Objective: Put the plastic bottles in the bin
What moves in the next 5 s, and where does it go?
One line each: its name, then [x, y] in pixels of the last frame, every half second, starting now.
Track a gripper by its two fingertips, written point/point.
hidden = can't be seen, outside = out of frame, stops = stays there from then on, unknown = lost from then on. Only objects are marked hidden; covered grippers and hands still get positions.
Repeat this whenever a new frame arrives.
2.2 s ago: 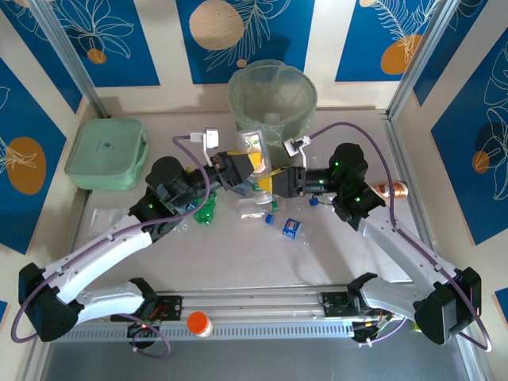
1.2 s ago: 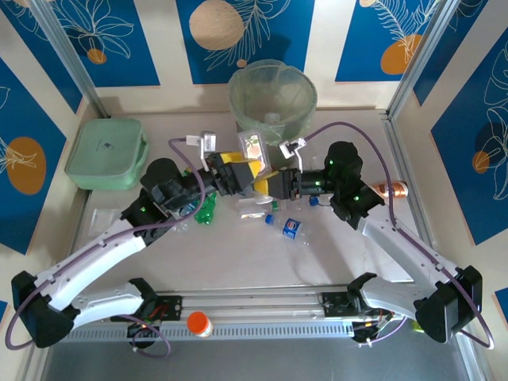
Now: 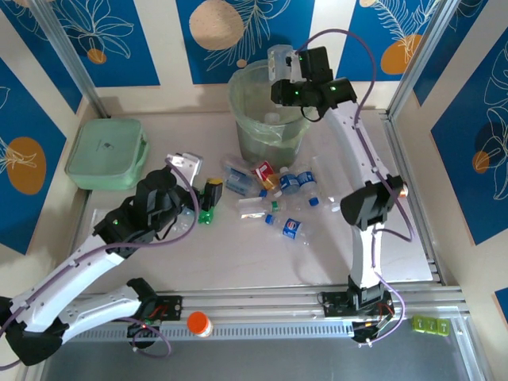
clear square bottle with white cap: [281, 71] hidden hidden hidden hidden [267, 122] stops
Pepsi bottle with blue cap: [290, 228] [290, 228] [290, 228] [290, 228] [290, 228] [290, 228] [290, 228] [289, 230] [285, 232] [282, 234] [281, 227]
robot's left gripper: [189, 168]/[217, 180] [194, 171]/[221, 184] [193, 172]/[222, 185] [189, 169]/[219, 182] [183, 168]/[214, 178] [188, 177]/[217, 188] [192, 182]/[220, 195] [195, 186]/[222, 200] stops
robot's right gripper: [275, 94]/[285, 94] [270, 111]/[279, 110] [262, 119]/[276, 117] [261, 117]/[280, 114] [264, 79]/[286, 75] [279, 156]/[298, 152] [285, 209]/[306, 207] [274, 231]/[296, 222] [275, 238]/[290, 231] [277, 239]/[290, 233] [274, 230]/[286, 225]

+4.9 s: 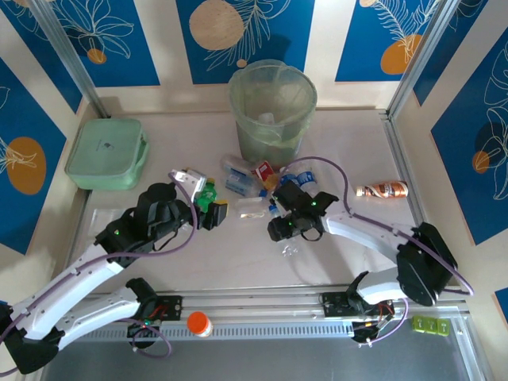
Pepsi bottle with blue cap: [283, 233] [273, 203] [280, 132] [279, 83] [268, 82] [262, 107] [259, 118] stops
robot's left gripper: [197, 186]/[224, 201] [191, 175]/[220, 185] [194, 166]/[219, 166] [197, 152]/[219, 152] [196, 152]/[219, 154] [190, 153]/[214, 156] [185, 153]/[210, 156] [180, 157]/[206, 159] [180, 166]/[207, 166] [188, 186]/[217, 182] [195, 198]/[215, 198]
robot's right gripper: [276, 233]/[288, 228] [267, 211]/[277, 204] [271, 134]/[283, 129] [277, 69]/[289, 68] [259, 88]/[270, 88] [254, 111]/[267, 110] [252, 113]/[272, 111] [255, 81]/[278, 78] [255, 97]/[278, 90] [278, 177]/[298, 170] [289, 195]/[308, 188]

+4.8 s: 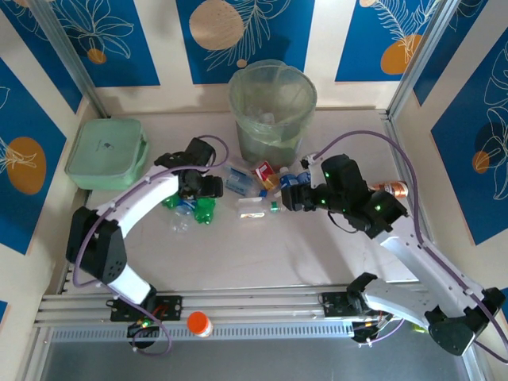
green bottle with yellow cap: [206, 203] [206, 203] [207, 202] [217, 194] [231, 192] [243, 198] [257, 185] [271, 144] [285, 104] [288, 98] [285, 107]
robot's left gripper: [194, 193]/[216, 192] [196, 202]/[215, 202] [199, 203]/[214, 204] [198, 192]/[213, 192] [236, 193]/[244, 199] [245, 197]/[251, 204] [241, 193]/[252, 206] [198, 172]/[218, 188] stops
robot's right gripper: [285, 192]/[305, 185] [292, 192]/[312, 187] [293, 191]/[311, 187] [289, 192]/[306, 188] [270, 182]/[282, 181] [254, 172]/[262, 171] [257, 170]/[260, 169] [285, 110]/[290, 110] [296, 54]/[303, 55] [287, 83]/[294, 82] [280, 102]/[292, 101]

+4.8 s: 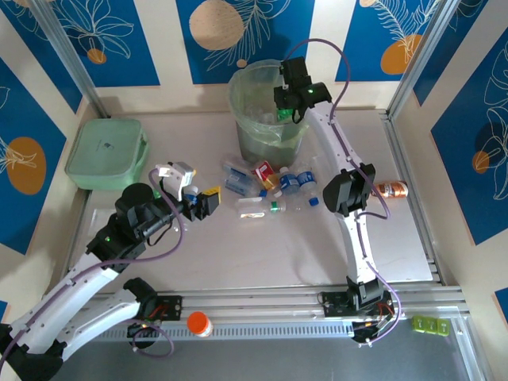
blue-label bottle with white cap: [186, 208] [186, 208] [186, 208] [186, 208] [186, 208] [186, 208] [191, 204] [202, 180] [226, 145] [250, 111] [270, 85]
robot's left gripper: [196, 172]/[219, 187] [196, 172]/[219, 187] [191, 172]/[216, 185] [175, 184]/[201, 184] [171, 204]/[199, 202] [179, 212]/[201, 211] [184, 208]/[199, 207] [201, 179]/[214, 179] [238, 107]/[251, 110] [257, 78]/[270, 79] [268, 83]/[282, 86]
robot's right gripper: [283, 98]/[290, 97] [277, 98]/[295, 96] [268, 80]/[288, 77] [279, 159]/[298, 153] [292, 181]/[309, 176] [295, 180]/[311, 177] [296, 180]/[313, 178] [302, 176]/[318, 175] [304, 176]/[319, 177] [302, 178]/[317, 180] [299, 182]/[313, 184]

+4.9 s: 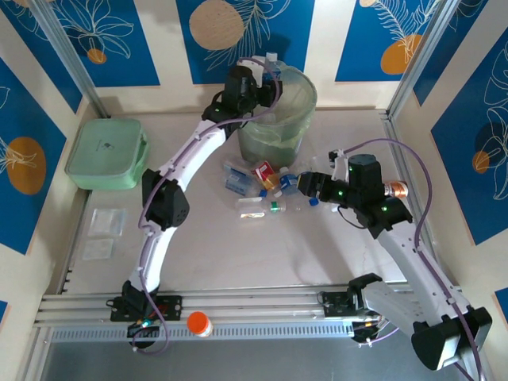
blue-label bottle with white cap: [270, 83] [272, 93] [274, 103] [276, 113] stops
green bottle with yellow cap: hidden hidden hidden [168, 186] [168, 186] [168, 186] [169, 185] [171, 184] [170, 181] [175, 167] [187, 138]
robot's left gripper: [266, 81]/[280, 83] [270, 88]/[291, 95] [269, 88]/[293, 95] [258, 51]/[287, 61] [172, 97]/[200, 89] [156, 175]/[170, 150] [164, 199]/[169, 172] [165, 199]/[166, 174] [164, 193]/[164, 176] [166, 185]/[167, 172] [173, 143]/[179, 130]
robot's right gripper: [300, 180]/[315, 182] [299, 184]/[313, 187] [300, 183]/[313, 186] [301, 177]/[315, 179] [299, 179]/[313, 181] [294, 186]/[307, 187] [293, 186]/[307, 188] [291, 187]/[305, 189] [289, 188]/[303, 190] [287, 184]/[301, 185] [281, 181]/[295, 179]

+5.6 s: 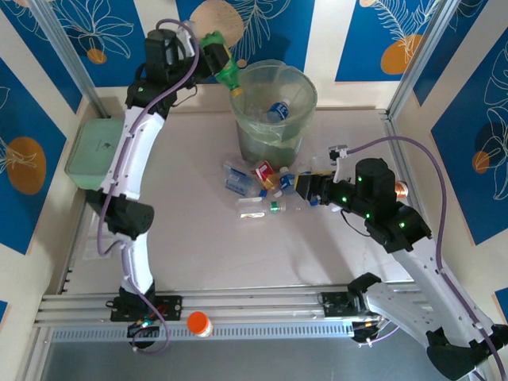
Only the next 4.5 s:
green bottle with yellow cap: [221, 63] [242, 70] [258, 89] [259, 113] [258, 125] stops
robot's left gripper: [217, 61]/[228, 54] [237, 67]/[247, 61] [251, 80]/[264, 77] [248, 88]/[268, 84] [241, 73]/[265, 69] [215, 99]/[238, 101] [177, 168]/[202, 174] [153, 173]/[180, 176] [149, 171]/[177, 174] [149, 170]/[177, 174]
robot's right gripper: [297, 177]/[313, 174] [302, 176]/[318, 175] [303, 181]/[318, 179] [303, 181]/[319, 180] [304, 179]/[320, 178] [305, 176]/[320, 175] [276, 207]/[291, 200] [251, 218]/[266, 198] [244, 215]/[259, 193] [245, 223]/[261, 205]

